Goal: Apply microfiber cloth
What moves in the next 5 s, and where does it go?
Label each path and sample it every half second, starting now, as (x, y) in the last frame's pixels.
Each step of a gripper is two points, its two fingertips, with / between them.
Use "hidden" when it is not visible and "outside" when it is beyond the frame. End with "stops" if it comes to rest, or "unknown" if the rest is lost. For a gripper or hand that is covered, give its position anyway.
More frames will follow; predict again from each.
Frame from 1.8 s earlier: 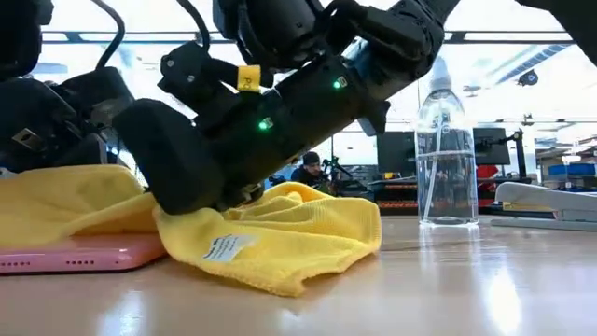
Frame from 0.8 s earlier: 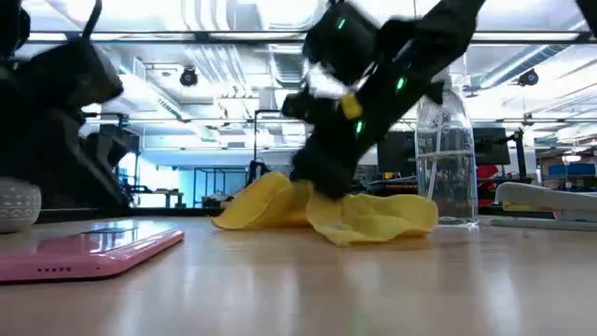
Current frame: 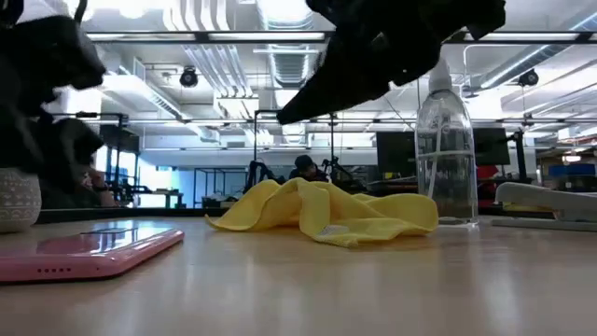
yellow microfiber cloth: (319, 213) (319, 213) (319, 213) (319, 213) (319, 213) (322, 212) (324, 211) (324, 211) (317, 214) (296, 225) (281, 229)
pink smartphone: (86, 251) (96, 252) (105, 236) (137, 233) (177, 245) (177, 245) (177, 245) (178, 245) (180, 245) (181, 245) (192, 241)
left gripper: (45, 170)/(82, 183) (75, 234)/(87, 227) (99, 230)/(112, 225) (123, 229)/(136, 224) (154, 226)/(166, 220) (125, 203)/(135, 198) (84, 243)/(97, 235) (86, 253)/(101, 242) (78, 257)/(96, 245) (69, 261)/(92, 248) (70, 260)/(97, 251)
right gripper: (279, 119)/(284, 115) (225, 205)/(215, 182) (207, 217)/(194, 184) (219, 187)/(207, 162) (253, 175)/(244, 160) (316, 197)/(311, 184) (324, 202)/(317, 194) (299, 207)/(294, 199) (283, 211)/(284, 204) (183, 219)/(190, 214) (141, 227)/(149, 223)

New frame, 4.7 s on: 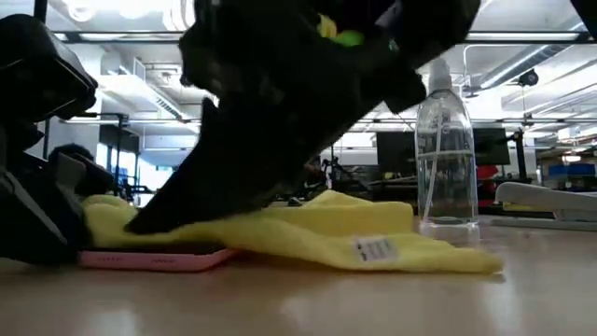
yellow microfiber cloth: (285, 231) (278, 228) (278, 220) (273, 209) (277, 218) (277, 224) (271, 224) (268, 225) (280, 227) (292, 230) (297, 230)
pink smartphone: (181, 245) (200, 238) (210, 236) (214, 236) (214, 236) (214, 236) (211, 237) (209, 237) (207, 238) stops
left gripper: (67, 262)/(91, 248) (72, 259)/(102, 253) (132, 236)/(150, 230) (178, 217)/(187, 208) (192, 228)/(201, 218) (199, 235)/(208, 226) (197, 235)/(207, 227) (194, 236)/(204, 228) (187, 234)/(196, 226) (180, 232)/(189, 224) (137, 240)/(149, 232)
right gripper: (126, 230)/(134, 225) (151, 225)/(159, 221) (173, 194)/(180, 191) (210, 163)/(216, 159) (209, 197)/(216, 194) (203, 217)/(210, 214) (190, 216)/(198, 213) (179, 215)/(188, 212) (182, 218)/(190, 214) (184, 221)/(191, 216) (182, 210)/(190, 206)

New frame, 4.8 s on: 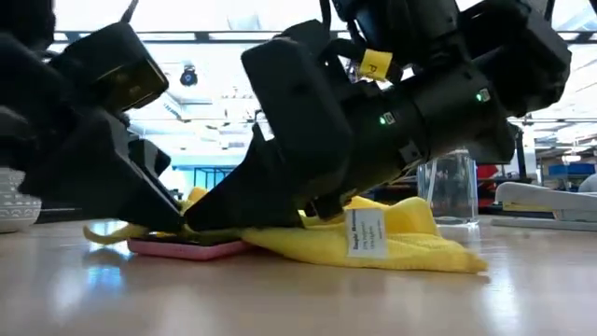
yellow microfiber cloth: (298, 231) (294, 227) (304, 234) (337, 246) (372, 229) (370, 175) (345, 166) (322, 184) (324, 200) (325, 213) (325, 212)
pink smartphone: (205, 240) (201, 243) (213, 242) (240, 242) (290, 242) (328, 242) (343, 243) stops
left gripper: (175, 231)/(185, 223) (80, 254)/(94, 245) (155, 270)/(170, 256) (175, 265)/(189, 252) (182, 255)/(194, 243) (178, 240)/(190, 230) (176, 206)/(185, 198) (178, 176)/(185, 170) (186, 170)/(193, 165) (194, 153)/(191, 155) (196, 92)/(151, 129)
right gripper: (185, 222)/(192, 217) (178, 191)/(186, 188) (176, 220)/(184, 216) (169, 222)/(178, 218) (242, 192)/(250, 186) (320, 92)/(327, 88) (314, 77)/(320, 73) (286, 118)/(292, 113) (306, 163)/(312, 154) (328, 193)/(331, 183) (353, 170)/(342, 164)

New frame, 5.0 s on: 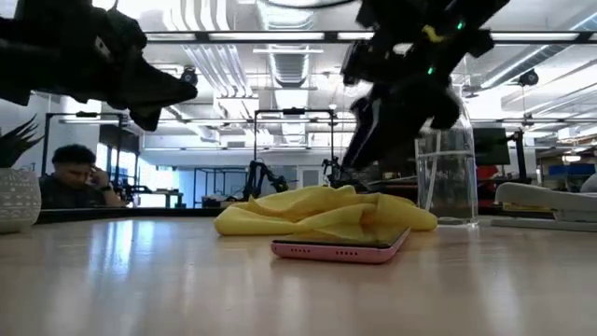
clear spray bottle: (446, 151) (453, 151) (489, 149) (489, 149) (486, 150) (470, 154) (462, 156) stops
grey stapler: (552, 206) (555, 206) (571, 207) stops
left gripper: (196, 92)/(151, 129) (182, 99)/(134, 132) (171, 99)/(123, 133) (171, 104)/(122, 137) (171, 108)/(121, 139) (171, 110)/(122, 141) (165, 117)/(121, 146) (153, 106)/(117, 141) (144, 87)/(113, 130) (142, 83)/(112, 128) (145, 90)/(112, 132)
right gripper: (353, 170)/(342, 164) (372, 97)/(389, 68) (416, 91)/(448, 101) (465, 110)/(463, 70) (502, 136)/(479, 62) (492, 175)/(490, 134) (471, 167)/(485, 144) (466, 126)/(498, 149) (492, 108)/(491, 93) (502, 97)/(494, 69) (502, 91)/(502, 65)

